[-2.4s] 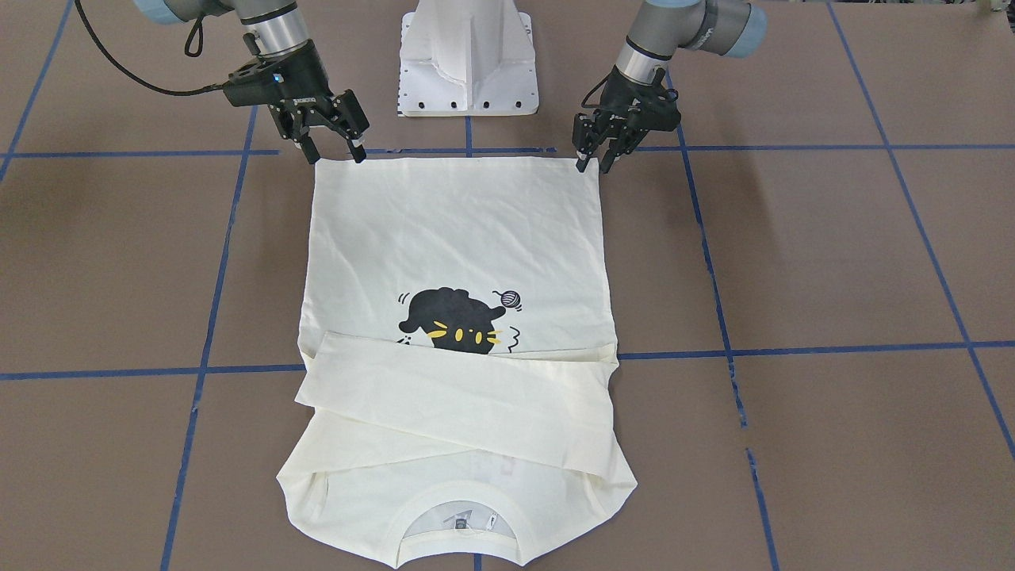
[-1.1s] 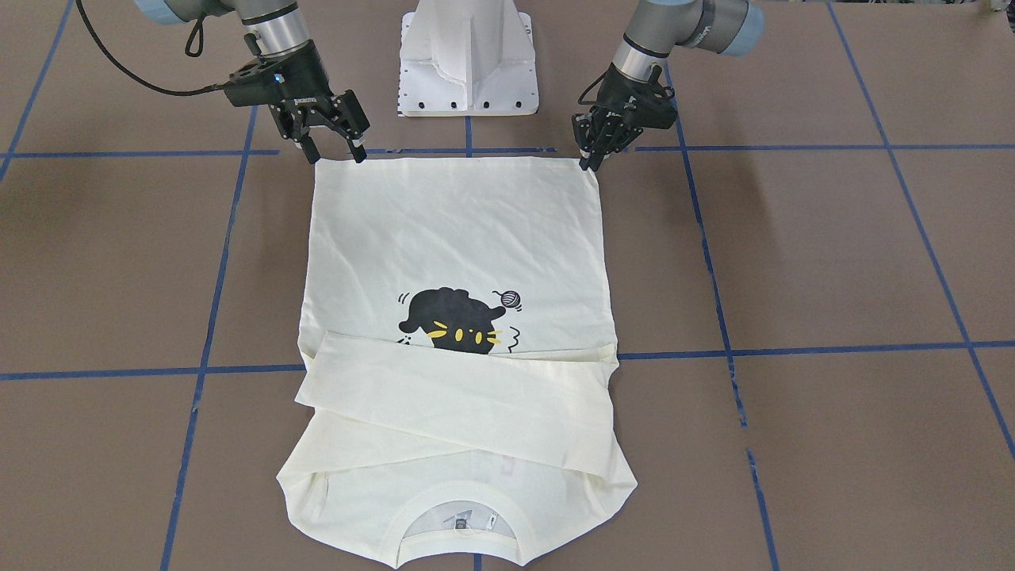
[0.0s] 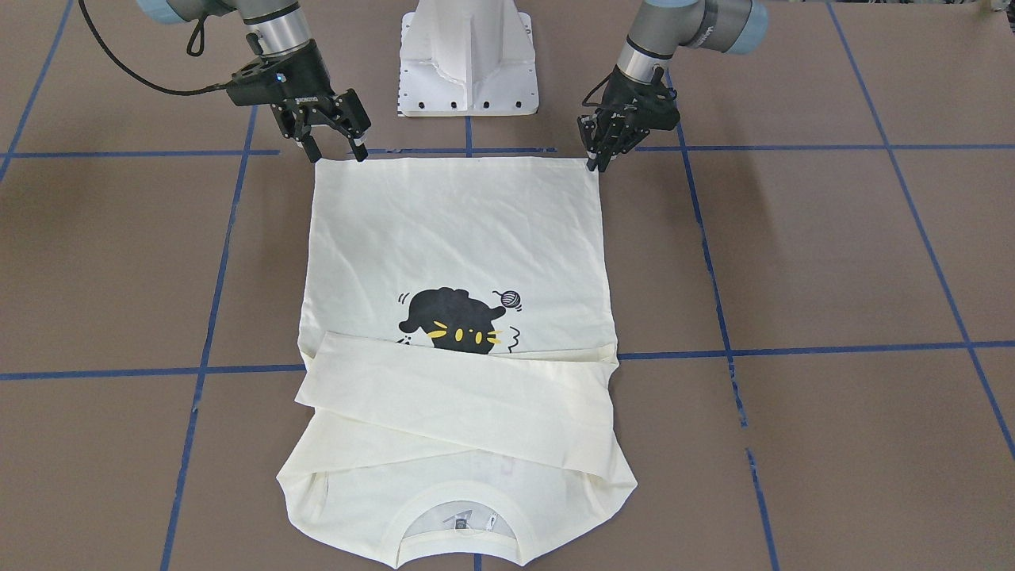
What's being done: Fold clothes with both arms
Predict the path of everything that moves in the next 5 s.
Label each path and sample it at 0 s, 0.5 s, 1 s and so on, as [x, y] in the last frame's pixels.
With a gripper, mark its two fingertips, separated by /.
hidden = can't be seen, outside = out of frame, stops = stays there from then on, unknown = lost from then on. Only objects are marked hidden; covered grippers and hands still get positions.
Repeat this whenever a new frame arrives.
cream T-shirt with cat print: [457, 358] [457, 358] [457, 358] [457, 358] [457, 358] [457, 357] [457, 356] [457, 355] [453, 343] [448, 324] [443, 306]
robot's left gripper: [599, 172]/[590, 171] [601, 171]/[592, 170] [597, 167]/[588, 166] [593, 166]/[591, 166] [588, 161]/[587, 160] [589, 161]/[587, 161] [591, 161]/[589, 161] [592, 160]/[590, 160] [592, 158]/[591, 158] [592, 158]/[591, 158] [595, 141]/[594, 141]
robot's right gripper: [363, 161]/[320, 162] [363, 161]/[320, 161] [363, 161]/[320, 162] [362, 161]/[320, 162] [343, 167]/[303, 163] [319, 164]/[283, 157] [327, 162]/[299, 157] [340, 168]/[312, 163] [339, 171]/[316, 167] [327, 169]/[326, 169] [311, 128]/[310, 128]

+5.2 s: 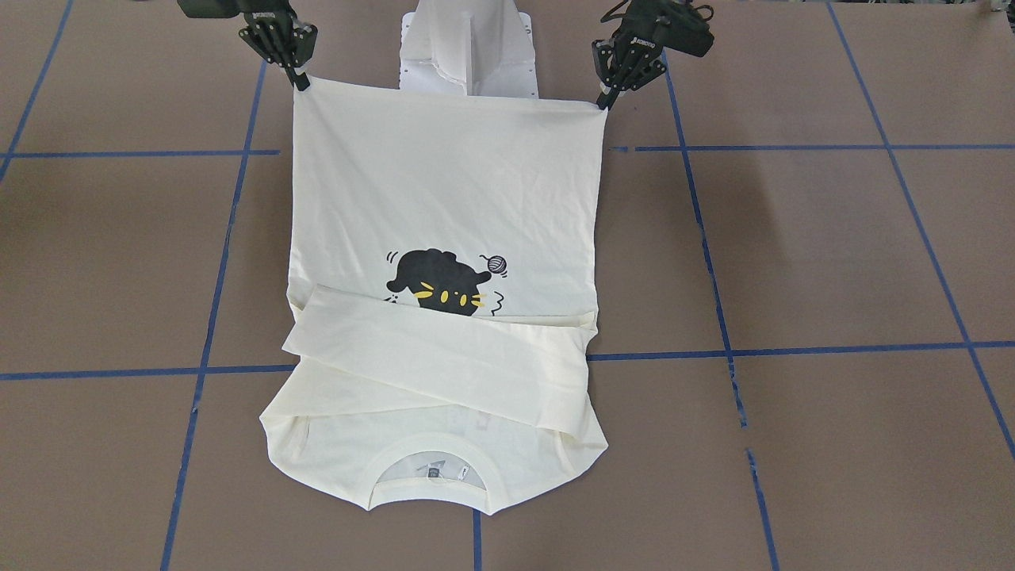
cream T-shirt with cat print: [441, 298] [443, 297] [445, 297] [446, 308] [447, 323] stops
robot's left gripper: [601, 111]/[600, 111] [606, 42]/[605, 41] [598, 148]/[596, 147] [627, 249]/[625, 248] [616, 318]/[614, 318] [614, 379]/[612, 379] [619, 387]/[615, 387] [647, 351]/[595, 339] [642, 274]/[592, 256] [607, 250]/[582, 241] [598, 244]/[575, 236]
robot's right gripper: [305, 91]/[304, 91] [279, 51]/[278, 51] [271, 127]/[269, 127] [270, 238]/[268, 237] [270, 309]/[268, 308] [277, 374]/[275, 374] [276, 382]/[270, 379] [293, 386]/[249, 372] [304, 381]/[244, 365] stops

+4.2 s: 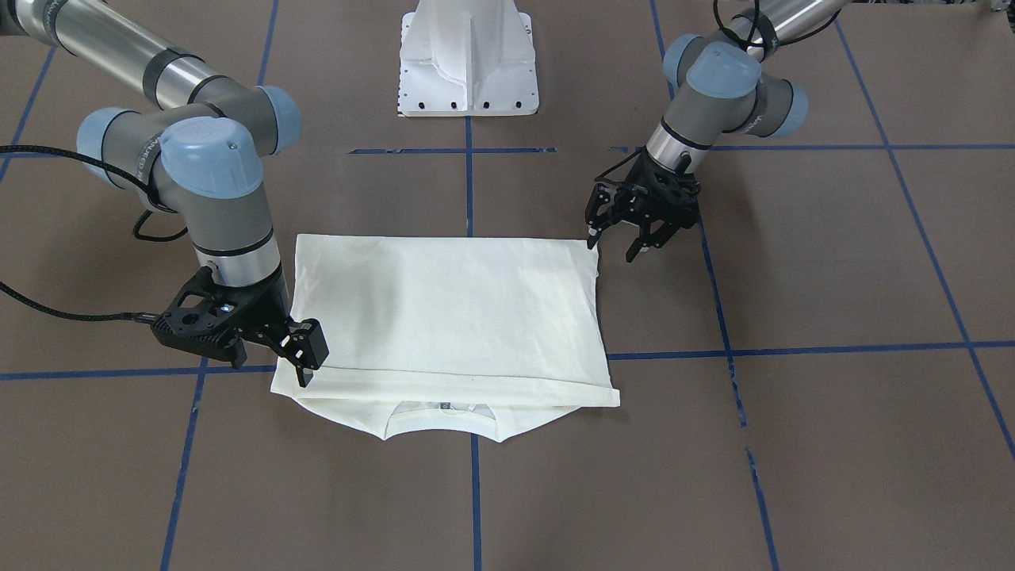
cream T-shirt with cat print: [447, 330] [447, 330] [447, 330] [447, 330] [447, 330] [447, 330] [448, 331] [449, 331] [485, 343] [528, 369] [564, 402]
robot's left gripper: [631, 261]/[588, 245] [601, 246]/[577, 238] [595, 244]/[576, 237] [586, 244]/[586, 244] [601, 254]/[594, 252] [612, 255]/[580, 244] [604, 256]/[577, 246] [586, 258]/[585, 257] [626, 290]/[625, 290] [718, 420]/[717, 419] [728, 501]/[725, 501]

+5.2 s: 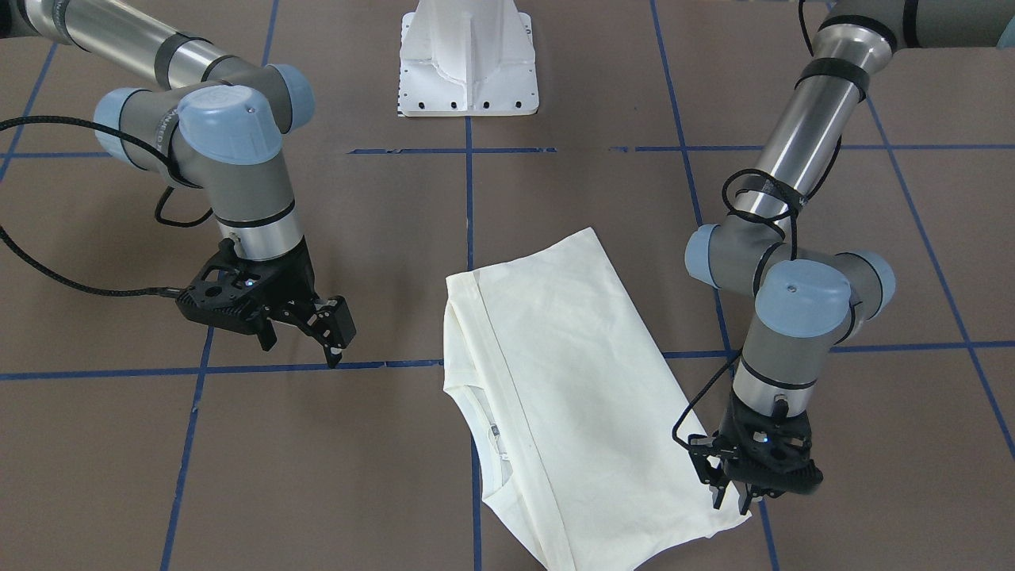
cream T-shirt with cat print: [579, 416] [579, 416] [579, 416] [579, 416] [579, 416] [573, 411] [559, 401] [532, 384] [505, 366] [493, 358] [493, 358]
robot's left gripper: [737, 508]/[720, 504] [786, 479]/[718, 458] [790, 468]/[721, 447] [791, 467]/[722, 446] [792, 466]/[723, 445] [790, 466]/[722, 445] [782, 463]/[714, 441] [776, 458]/[708, 435] [771, 448]/[704, 425] [765, 421]/[700, 394] [766, 403]/[703, 370]
robot's right gripper: [334, 363]/[275, 348] [416, 385]/[363, 368] [460, 386]/[418, 371] [466, 378]/[433, 367] [464, 375]/[437, 367] [456, 370]/[453, 369] [430, 335]/[428, 334] [394, 285]/[392, 284] [397, 269]/[369, 266] [423, 241]/[365, 245] [426, 238]/[370, 254]

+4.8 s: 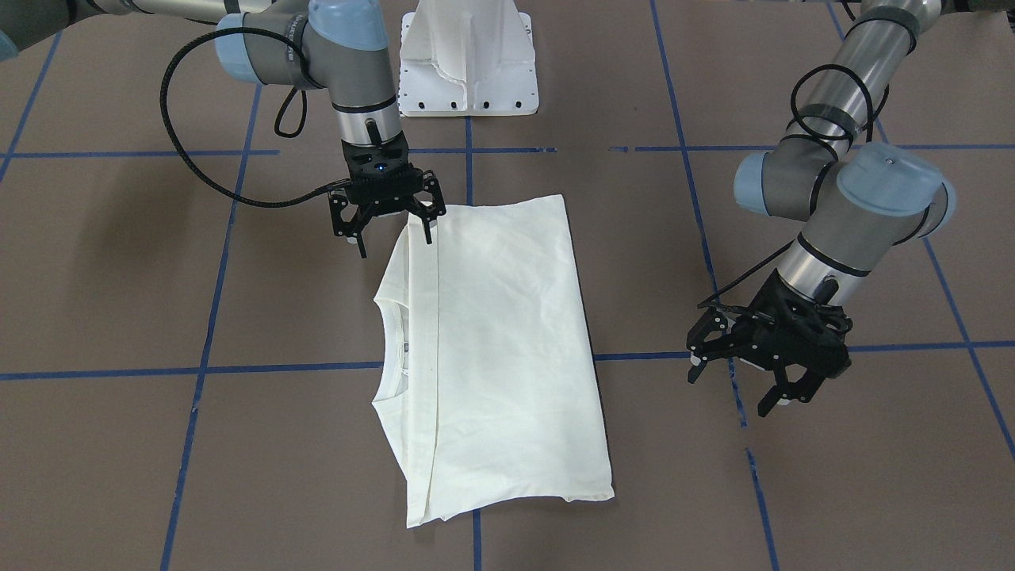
robot's left gripper: [758, 412]/[694, 382] [776, 393]/[714, 359] [777, 391]/[715, 357] [776, 390]/[715, 356] [776, 390]/[715, 356] [776, 390]/[715, 356] [774, 390]/[713, 356] [772, 390]/[711, 356] [771, 390]/[710, 355] [769, 389]/[708, 356] [747, 359]/[687, 333]
robot's right gripper: [425, 242]/[366, 254] [430, 222]/[381, 241] [439, 203]/[404, 222] [437, 207]/[415, 221] [432, 212]/[425, 217] [431, 215]/[429, 217] [416, 221]/[415, 222] [383, 218]/[383, 218] [377, 211]/[376, 211] [385, 208]/[380, 210] [423, 194]/[376, 208]

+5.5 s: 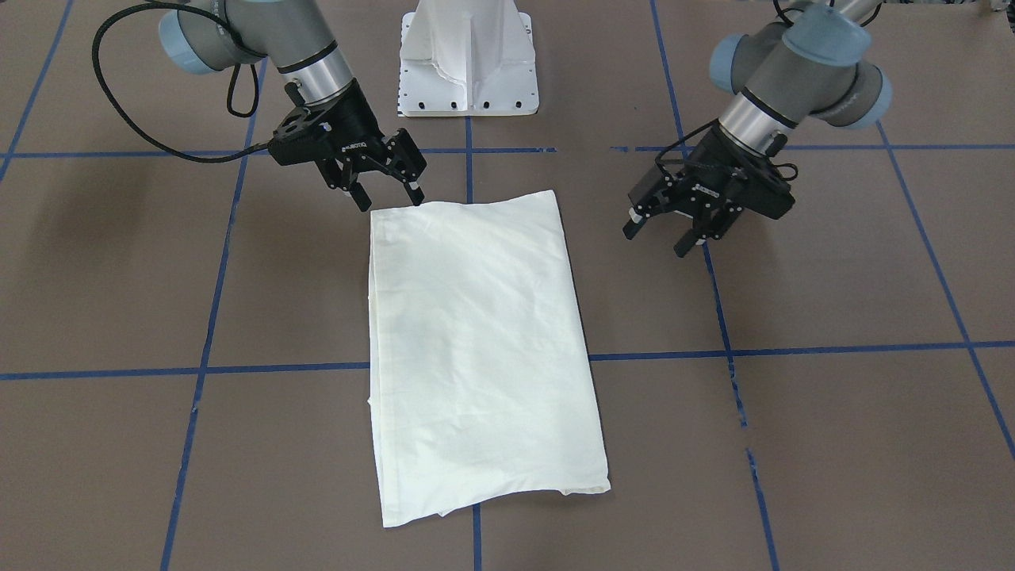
robot's left gripper: [676, 258]/[628, 240] [594, 205]/[560, 201] [559, 190]/[531, 189] [552, 192]/[526, 192] [551, 195]/[527, 195] [554, 200]/[529, 200] [550, 203]/[528, 203] [550, 206]/[530, 206] [547, 207]/[532, 207] [539, 207]/[537, 207] [533, 205]/[532, 205]
robot's right gripper: [419, 203]/[370, 209] [391, 229]/[348, 224] [386, 232]/[343, 226] [386, 233]/[343, 226] [386, 232]/[344, 226] [387, 232]/[344, 226] [388, 232]/[345, 226] [388, 232]/[345, 226] [386, 233]/[344, 227] [392, 235]/[354, 223] [420, 211]/[389, 196]

